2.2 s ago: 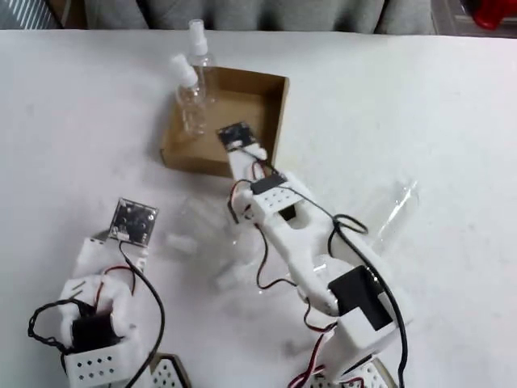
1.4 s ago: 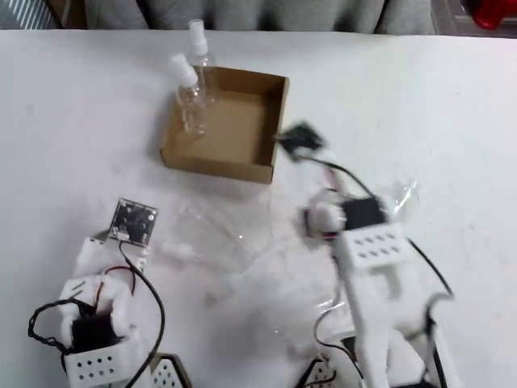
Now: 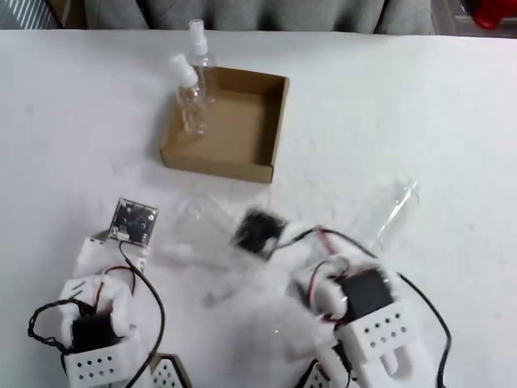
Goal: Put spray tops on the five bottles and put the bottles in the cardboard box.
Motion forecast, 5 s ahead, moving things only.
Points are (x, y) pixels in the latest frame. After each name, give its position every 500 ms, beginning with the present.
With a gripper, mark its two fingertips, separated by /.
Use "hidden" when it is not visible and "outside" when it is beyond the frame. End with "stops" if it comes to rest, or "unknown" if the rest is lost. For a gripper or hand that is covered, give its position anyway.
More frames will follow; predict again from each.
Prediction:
right gripper: (285, 292)/(295, 272) (257, 299)/(261, 275) (229, 306)/(228, 278) (226, 298)/(224, 283) (234, 272)/(238, 257) (340, 246)/(352, 239) (411, 252)/(426, 250) (447, 274)/(461, 276) (436, 285)/(450, 287) (413, 295)/(427, 298) (388, 299)/(402, 304)

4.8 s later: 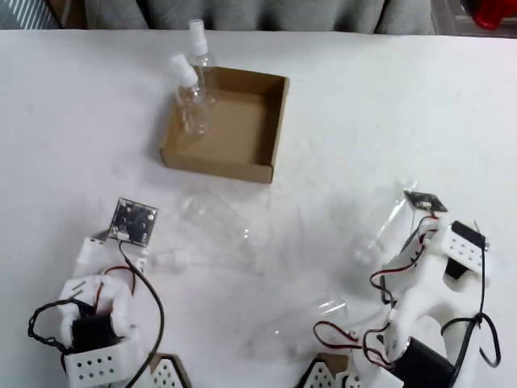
clear plastic bottle: (220, 221) (220, 221) (220, 221) (220, 221) (220, 221) (220, 221) hidden (223, 221) (228, 223) (233, 225) (233, 225)
left gripper: (118, 247)/(128, 250) (113, 232)/(123, 237) (125, 225)/(132, 233) (159, 229)/(158, 241) (184, 226)/(178, 247) (210, 215)/(196, 254) (225, 210)/(209, 248) (237, 205)/(223, 246) (240, 205)/(227, 242) (241, 206)/(230, 238) (242, 206)/(232, 240)

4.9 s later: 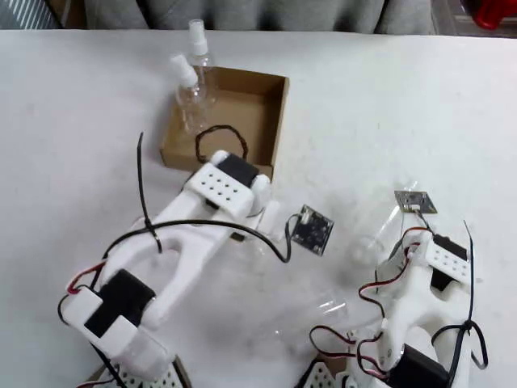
clear plastic bottle: (234, 225) (230, 225) (230, 222) (225, 221) (217, 216) (210, 211) (205, 208) (204, 205) (203, 204) (200, 204) (198, 203)
left gripper: (243, 207)/(234, 238) (237, 205)/(222, 246) (237, 202)/(228, 246) (230, 202)/(226, 247) (220, 198)/(233, 243) (209, 194)/(240, 238) (204, 190)/(226, 240) (205, 187)/(227, 229) (205, 186)/(224, 222) (200, 188)/(220, 235) (200, 188)/(215, 227)

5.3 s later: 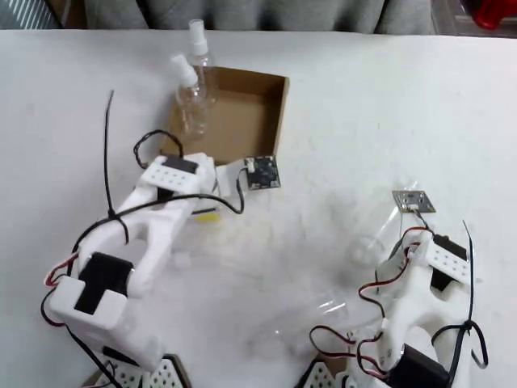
clear plastic bottle: (196, 202) (197, 204) (198, 205) (187, 188) (174, 179) (175, 179) (175, 178) (174, 177) (168, 181) (162, 182) (160, 180)
white spray top with tube: hidden hidden hidden hidden hidden hidden hidden hidden hidden (318, 100) (216, 70)
left gripper: (200, 188)/(212, 221) (193, 183)/(219, 211) (187, 177)/(227, 200) (170, 175)/(216, 185) (155, 171)/(201, 175) (155, 171)/(201, 175) (155, 170)/(201, 173) (155, 169)/(201, 172) (152, 167)/(196, 171) (147, 164)/(192, 168) (144, 161)/(191, 164)
right gripper: (384, 295)/(397, 300) (384, 295)/(397, 300) (384, 295)/(397, 300) (418, 280)/(433, 285) (468, 275)/(481, 280) (471, 263)/(484, 269) (462, 251)/(476, 256) (453, 238)/(469, 242) (391, 163)/(417, 165) (299, 96)/(334, 91) (193, 69)/(235, 53)

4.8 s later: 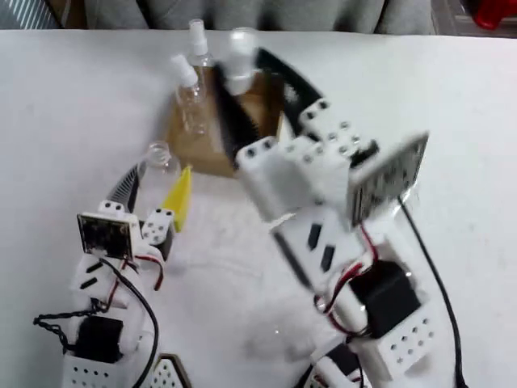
white spray top with tube: (239, 65) (183, 77) (175, 84) (167, 92) (159, 99) (158, 127) (165, 124) (160, 134) stops
right gripper: (217, 62)/(258, 50) (157, 78)/(202, 57) (151, 85)/(191, 66) (145, 92)/(180, 74) (140, 99)/(169, 82) (136, 124)/(167, 112) (151, 104)/(183, 96) (164, 83)/(174, 79) (153, 101)/(164, 97) (180, 104)/(190, 101) (224, 154)/(233, 151)

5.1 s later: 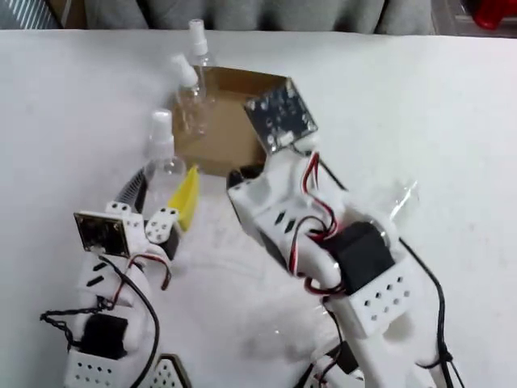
clear plastic bottle: (165, 180) (165, 157) (169, 139) (178, 136) (187, 153) (186, 167) (177, 164) (174, 140) (176, 116) (177, 119) (178, 121)
white spray top with tube: (162, 135) (160, 105) (157, 84) (163, 81) (173, 100) (165, 128) (154, 135) (156, 105) (163, 74) (165, 78) (169, 81)
left gripper: (146, 166)/(195, 166) (148, 139)/(194, 140) (154, 122)/(197, 119) (163, 121)/(204, 117) (171, 137)/(215, 137) (164, 155)/(214, 154) (151, 150)/(205, 150) (153, 124)/(201, 123) (159, 99)/(201, 97) (160, 104)/(199, 102) (162, 107)/(200, 105)
right gripper: (232, 171)/(242, 168) (210, 204)/(218, 200) (189, 220)/(196, 215) (174, 228)/(180, 221) (177, 227)/(184, 220) (184, 222)/(192, 215) (196, 208)/(203, 204) (200, 205)/(206, 201) stops

